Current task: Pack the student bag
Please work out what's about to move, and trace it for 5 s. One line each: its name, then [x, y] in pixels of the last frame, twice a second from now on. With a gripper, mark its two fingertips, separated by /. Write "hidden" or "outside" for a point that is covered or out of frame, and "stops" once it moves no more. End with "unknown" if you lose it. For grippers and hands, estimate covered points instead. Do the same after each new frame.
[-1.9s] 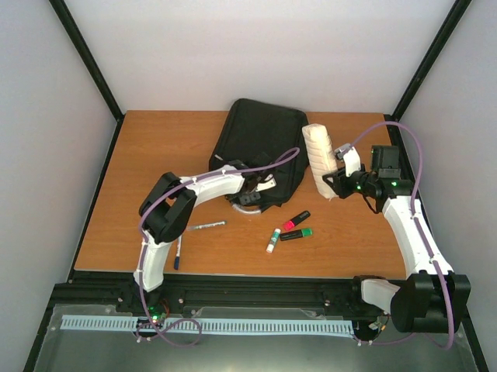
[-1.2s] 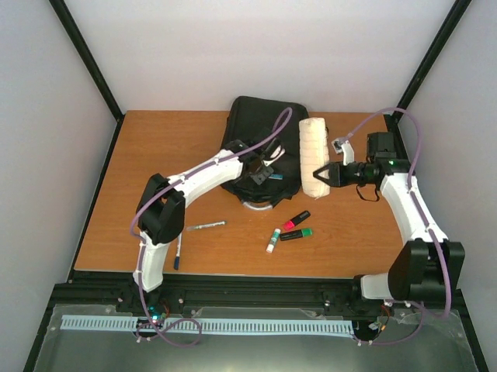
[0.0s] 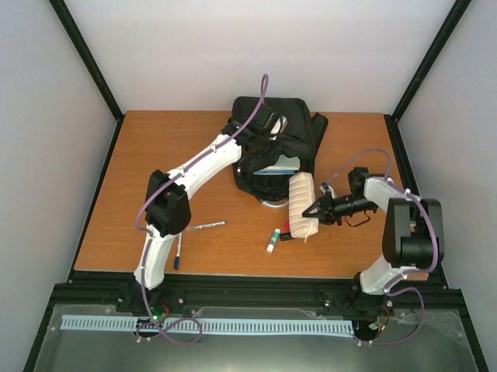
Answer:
black backpack: [273, 148] [273, 148] [270, 147] [267, 147] [264, 151] [261, 153] stops
cream quilted pencil case: [303, 205] [288, 188] [279, 175] [276, 171] [270, 174] [262, 175] [262, 175] [262, 172] [259, 160] [257, 154] [257, 154]
robot's left gripper: [275, 149]/[276, 149] [275, 144]/[275, 145] [273, 145]/[273, 145] [264, 150]/[264, 150] [260, 148]/[260, 148] [256, 146]/[256, 146] stops
robot's right gripper: [303, 215]/[305, 217] [287, 191]/[288, 194] [280, 182]/[282, 184] [277, 174]/[285, 180] [285, 188]/[295, 191] [292, 202]/[293, 202] [271, 207]/[271, 206] [266, 201]/[266, 200] [259, 178]/[259, 178] [259, 171]/[259, 171] [269, 188]/[272, 179]

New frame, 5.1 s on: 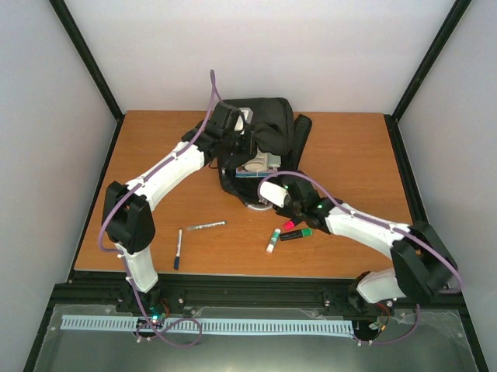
black backpack: [258, 150] [260, 152] [260, 153] [260, 153] [268, 155] [289, 160] [298, 163] stops
pink-capped black highlighter: [297, 220] [297, 220] [297, 220] [297, 220] [299, 222] [305, 227] [308, 229] stops
robot's left gripper: [254, 142]/[254, 142] [265, 168]/[268, 168] [245, 175]/[266, 181] [209, 177]/[231, 170] [228, 174]/[242, 168] [250, 174]/[262, 171] [241, 174]/[257, 173] [228, 190]/[246, 190] [228, 194]/[245, 193] [236, 194]/[248, 194] [244, 186]/[254, 187]
robot's right gripper: [275, 198]/[279, 187] [298, 188]/[312, 174] [305, 177]/[327, 163] [300, 161]/[314, 160] [301, 170]/[303, 170] [323, 186]/[325, 186] [334, 178]/[344, 177] [285, 203]/[292, 187] [276, 202]/[282, 189] [282, 188]/[283, 187] [284, 185]/[285, 184]

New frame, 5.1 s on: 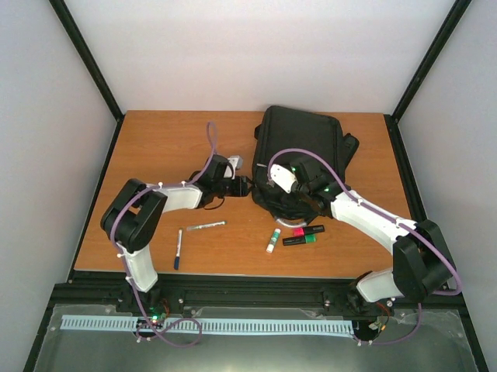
robot's left gripper: [245, 185]/[255, 185] [251, 186]/[257, 186] [249, 184]/[255, 185] [255, 186]/[260, 187] [251, 182]/[258, 183] [255, 184]/[261, 185] [255, 182]/[263, 184] [258, 180]/[262, 182] [263, 183]/[266, 184] [262, 184]/[262, 184] [257, 196]/[257, 196]

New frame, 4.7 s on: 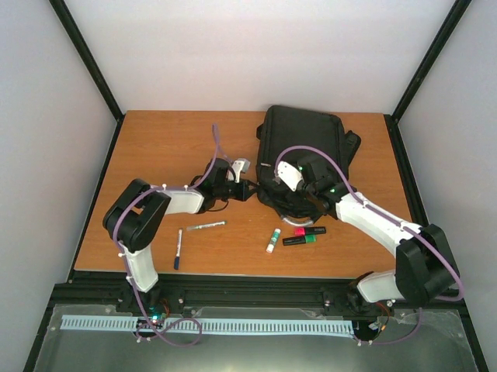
black backpack: [303, 163] [299, 165] [297, 165] [297, 165] [294, 164] [258, 161] [258, 159] stops
robot's left gripper: [259, 188]/[259, 188] [259, 204]/[259, 204] [266, 214]/[266, 214] [264, 214]/[264, 214] [264, 213]/[264, 213] [265, 214]/[265, 214] [279, 210]/[281, 211] [266, 200]/[272, 202] [231, 205]/[249, 201] [243, 199]/[258, 196] [245, 198]/[260, 197]
robot's right gripper: [289, 183]/[290, 182] [278, 198]/[279, 197] [273, 201]/[275, 199] [318, 170]/[331, 163] [318, 170]/[331, 169] [281, 157]/[292, 155] [288, 158]/[300, 155] [295, 192]/[306, 185] [280, 221]/[287, 213] [290, 194]/[300, 187] [296, 199]/[305, 192]

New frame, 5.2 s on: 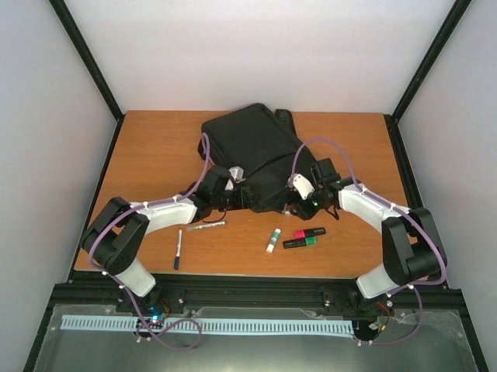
black backpack: [257, 157] [257, 157] [257, 158] [257, 159] [257, 162] [254, 165] [246, 162] stops
robot's left gripper: [246, 199]/[260, 197] [257, 199]/[259, 199] [261, 195]/[262, 194] [262, 197]/[263, 197] [255, 202]/[255, 202] [244, 206]/[244, 206] [218, 196]/[222, 195] [203, 190]/[218, 185] [213, 194]/[216, 193] [215, 193]/[216, 192] [220, 194]/[220, 194]
robot's right gripper: [291, 212]/[299, 204] [286, 216]/[294, 208] [287, 209]/[295, 202] [292, 202]/[294, 201] [307, 204]/[307, 203] [313, 202]/[313, 202] [282, 205]/[283, 205] [264, 204]/[264, 204] [264, 206]/[265, 205] [287, 199]/[287, 199] [292, 185]/[292, 185]

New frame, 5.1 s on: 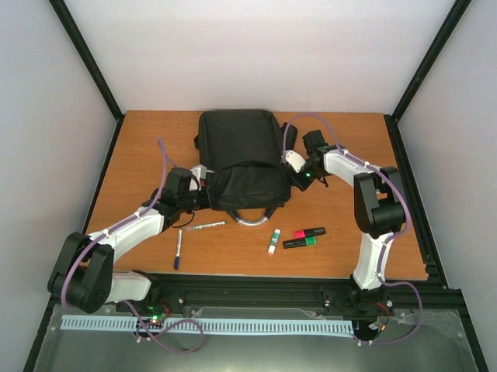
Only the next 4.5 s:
black backpack: [244, 161] [244, 161] [244, 162] [244, 162] [244, 162] [244, 162] [244, 162] [247, 163] [257, 166] [268, 172]
robot's left gripper: [220, 194]/[220, 194] [220, 194]/[220, 194] [218, 195]/[221, 195] [203, 192]/[223, 188] [185, 185]/[211, 176] [178, 174]/[203, 163] [182, 141]/[205, 128] [196, 138]/[216, 127] [234, 126]/[252, 119] [222, 133]/[243, 124]
robot's right gripper: [292, 184]/[292, 183] [292, 173]/[293, 172] [292, 173]/[298, 167] [308, 159]/[320, 149] [308, 185]/[331, 170] [314, 186]/[338, 166] [304, 205]/[319, 190] stops

